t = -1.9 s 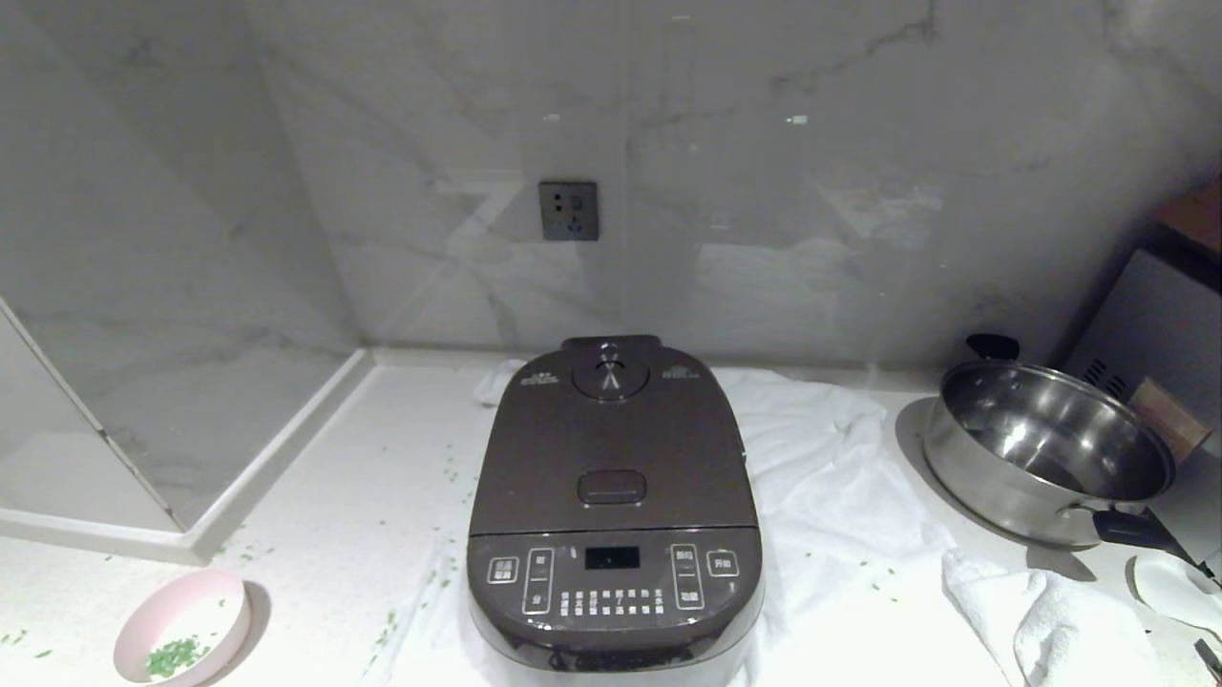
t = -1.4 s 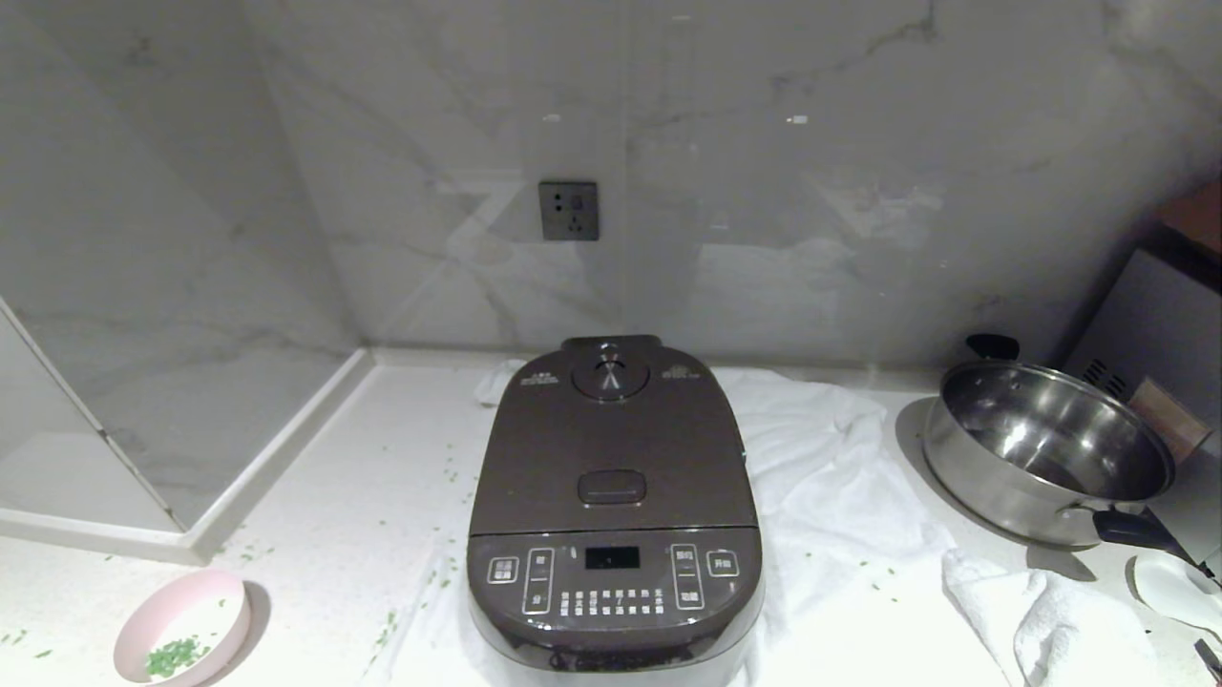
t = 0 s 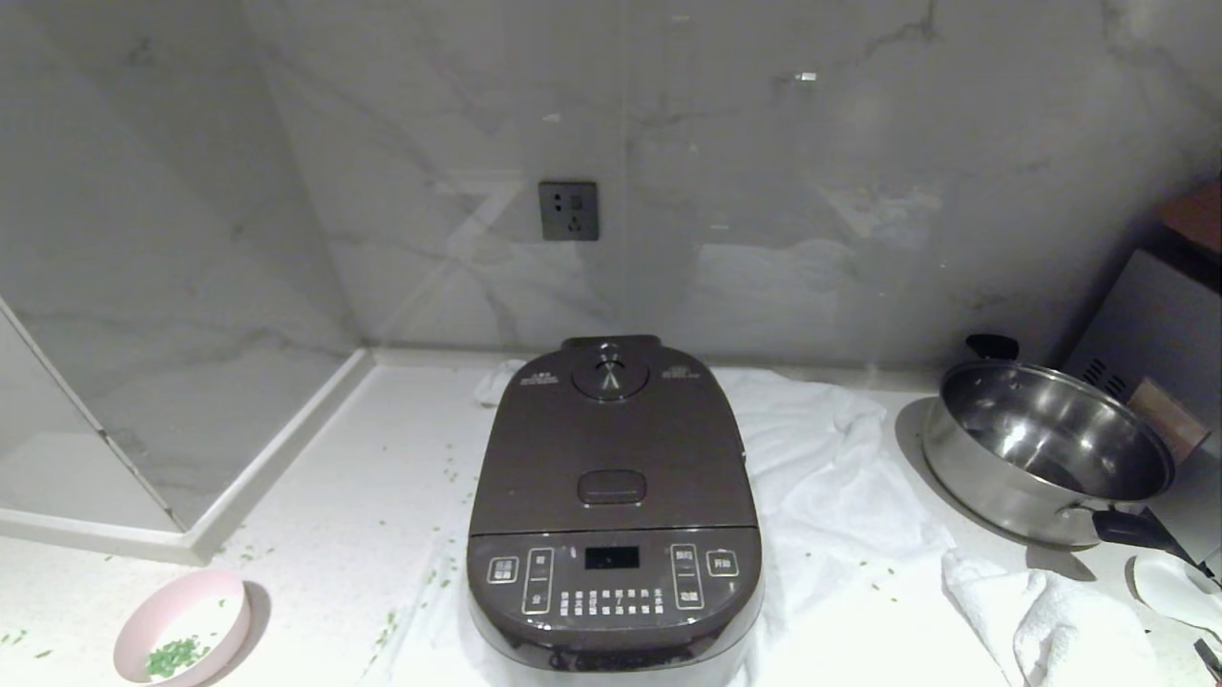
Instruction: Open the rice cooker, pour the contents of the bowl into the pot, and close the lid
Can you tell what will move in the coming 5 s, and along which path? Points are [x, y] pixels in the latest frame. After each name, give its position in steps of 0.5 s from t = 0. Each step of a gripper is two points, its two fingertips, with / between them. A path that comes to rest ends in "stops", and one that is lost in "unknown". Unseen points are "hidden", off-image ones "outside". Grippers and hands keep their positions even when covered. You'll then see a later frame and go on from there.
dark brown rice cooker lid: [611, 439] [611, 439] [611, 439] [611, 439] [611, 439] [611, 439] [611, 439] [611, 439] [611, 430] [609, 407] [606, 347]
robot's right gripper: outside [1065, 338]/[1066, 337] [703, 390]/[705, 390] [600, 477]/[602, 477] [603, 476]/[605, 476] [616, 478]/[618, 478] [608, 477]/[610, 477] [610, 484]/[611, 484] [614, 493]/[615, 493] [612, 432]/[613, 432] [623, 323]/[625, 323]

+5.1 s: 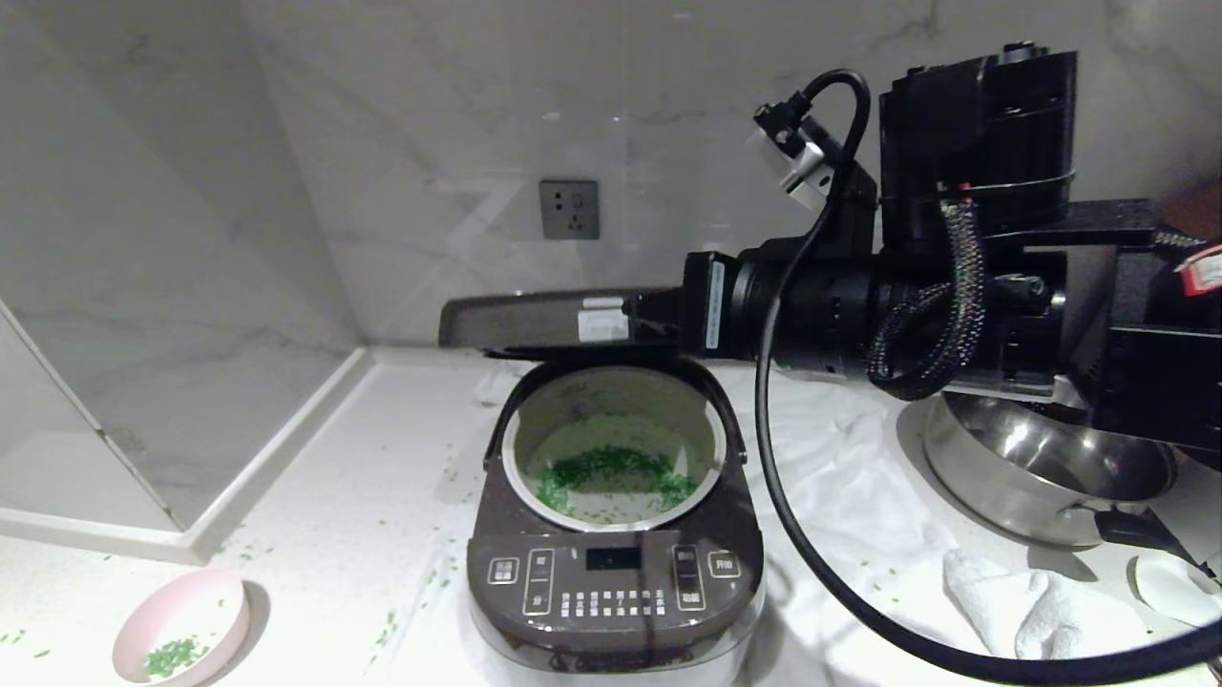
dark brown rice cooker lid: [605, 326] [604, 285] [603, 282] [603, 282] [603, 282] [603, 282] [603, 282] [603, 282] [603, 282] [603, 280] [602, 267]
pink bowl with green bits: [181, 632] [181, 632] [181, 632] [181, 632] [181, 632] [181, 632] [181, 632] [181, 632] [181, 632] [183, 629] [200, 602]
robot's right gripper: [630, 307]/[632, 308] [741, 252]/[743, 253] [966, 259]/[968, 259] outside outside outside outside outside outside outside outside

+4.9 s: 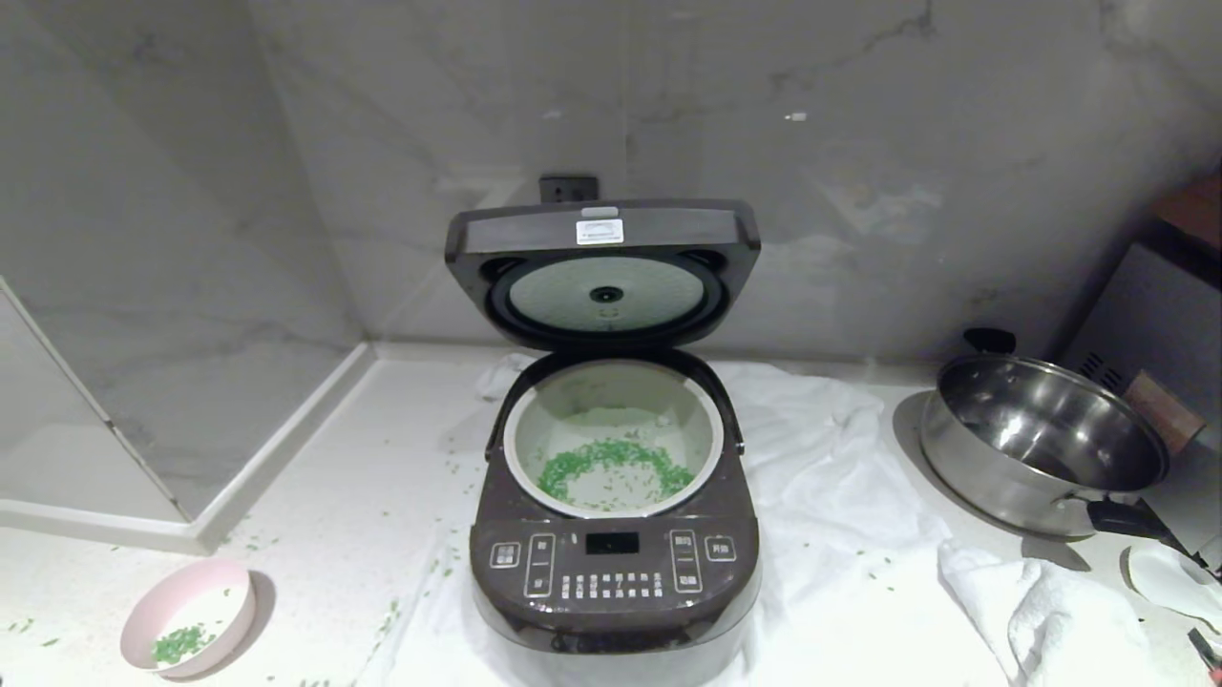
dark brown rice cooker lid: [603, 273] [600, 250] [656, 245] [841, 254] [1087, 285] [1209, 317] [1205, 335] [1193, 351] stops
pink bowl with green bits: [187, 620] [235, 550] [291, 524] [435, 484] [602, 455] [678, 459] [685, 479] [689, 500] stops
robot's left gripper: outside outside outside outside outside outside outside outside outside [103, 448]/[107, 448] [396, 329]/[399, 330]

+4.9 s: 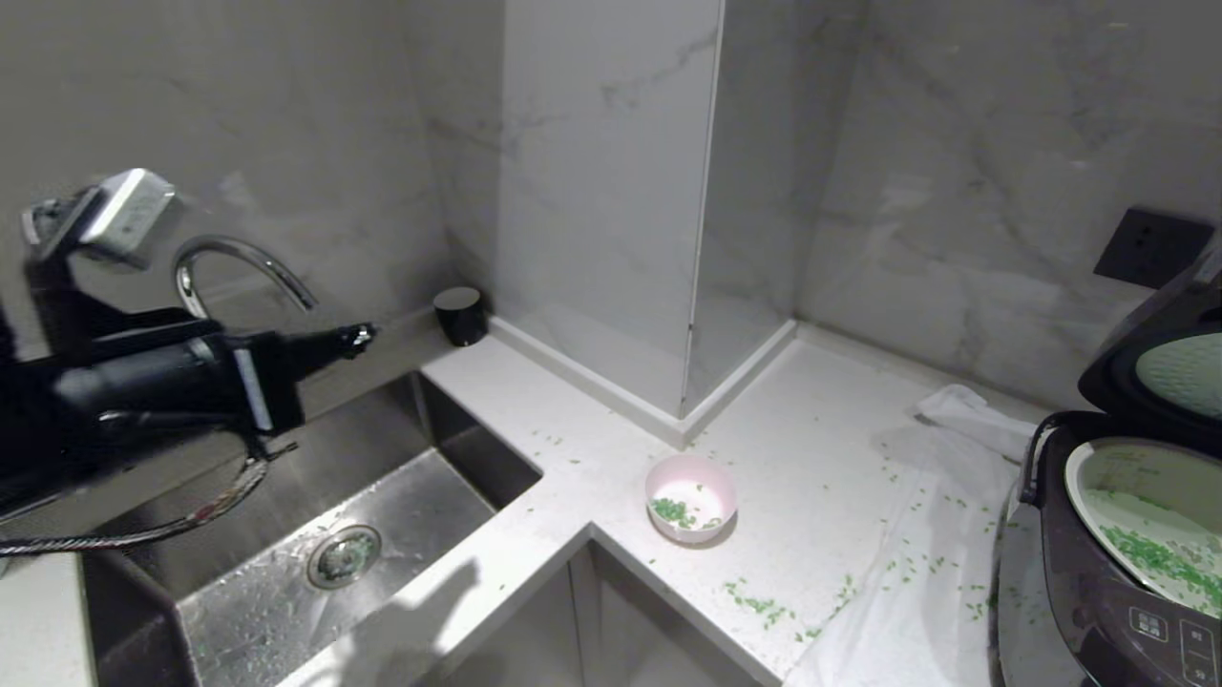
pink bowl with green bits: [689, 500] [689, 500] [689, 500] [689, 500] [689, 500] [689, 500] [689, 500] [688, 501] [687, 503] [666, 497] [613, 479]
robot's left gripper: [363, 331]/[366, 331] [551, 329]/[553, 329] [621, 391]/[623, 391] [630, 434]/[665, 431] [624, 467]/[681, 465] [632, 483]/[698, 484] [632, 498]/[696, 507] [663, 504]/[666, 505] [662, 506]/[666, 507] [630, 479]/[635, 479] [569, 468]/[573, 468]

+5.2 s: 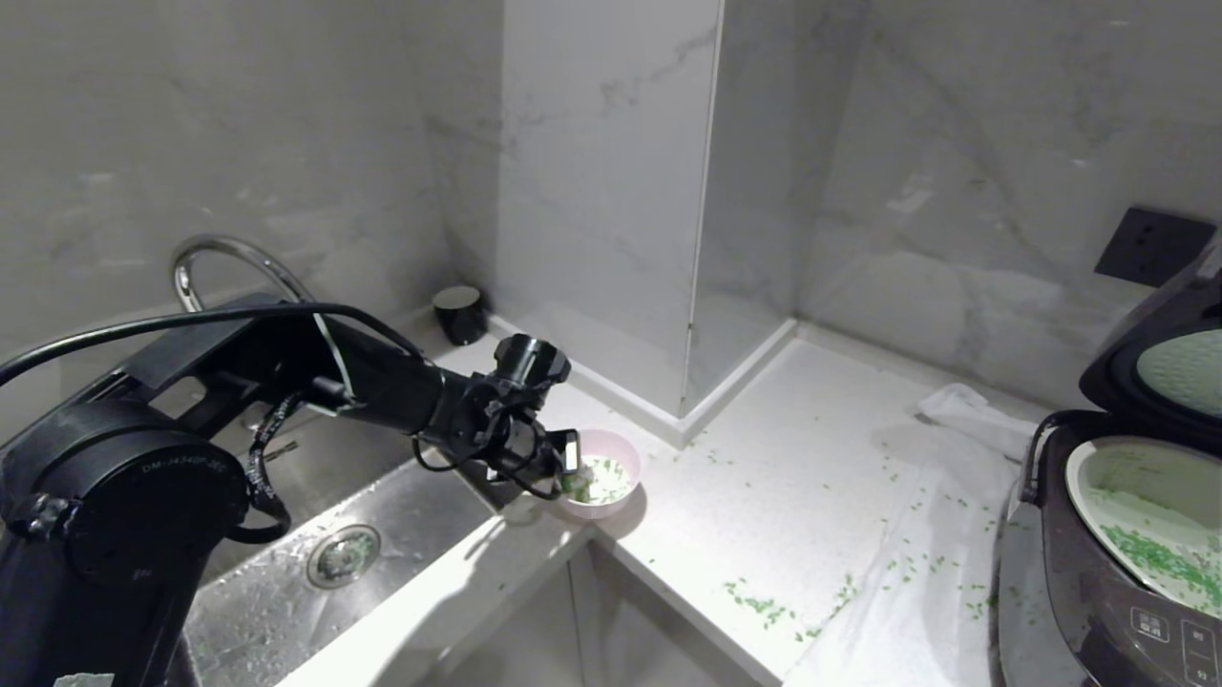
robot's left gripper: [559, 467]/[563, 466] [549, 468]/[554, 468] [548, 475]/[559, 473] [532, 462]/[579, 454] [503, 435]/[567, 423] [413, 442]/[487, 420] [284, 459]/[366, 422] [189, 462]/[277, 418] [165, 423]/[247, 378] [165, 433]/[244, 388] [150, 431]/[227, 386]

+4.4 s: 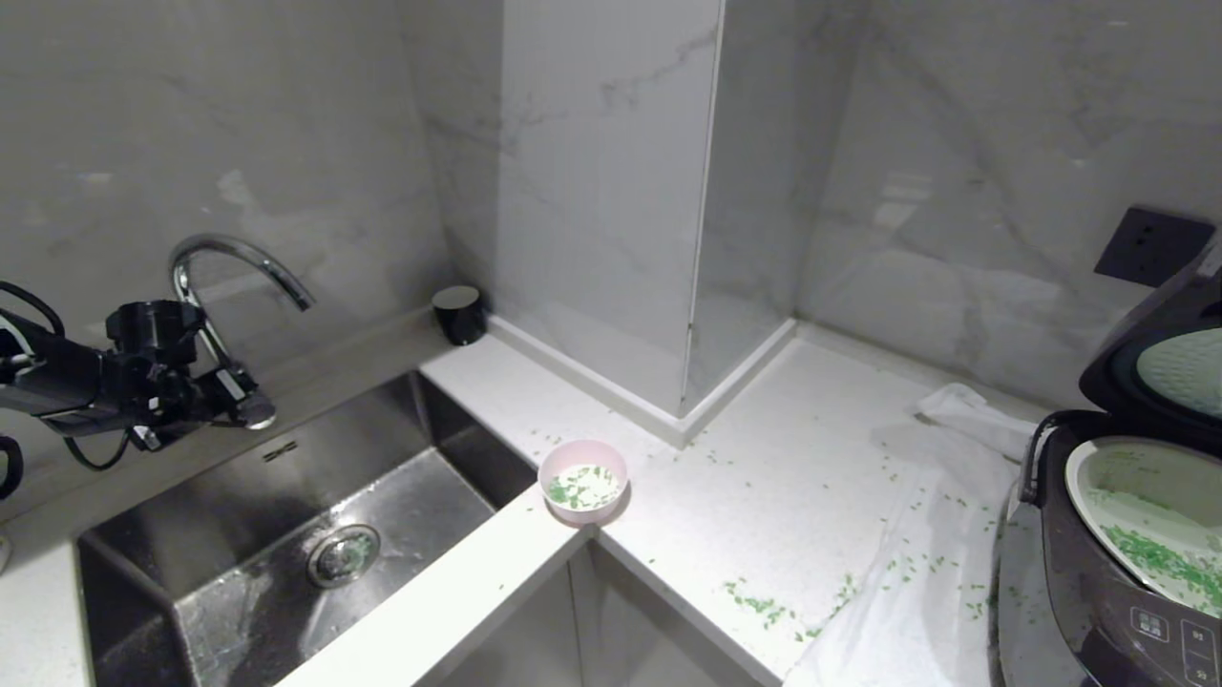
robot's left gripper: [166, 432]/[246, 388] [151, 431]/[229, 385] [171, 425]/[210, 401] [188, 414]/[191, 413] [189, 415]/[192, 414] [193, 418]/[195, 417] [187, 417]/[207, 405] [173, 427]/[226, 393] [155, 427]/[221, 385] [167, 422]/[210, 395] [186, 408]/[192, 404]

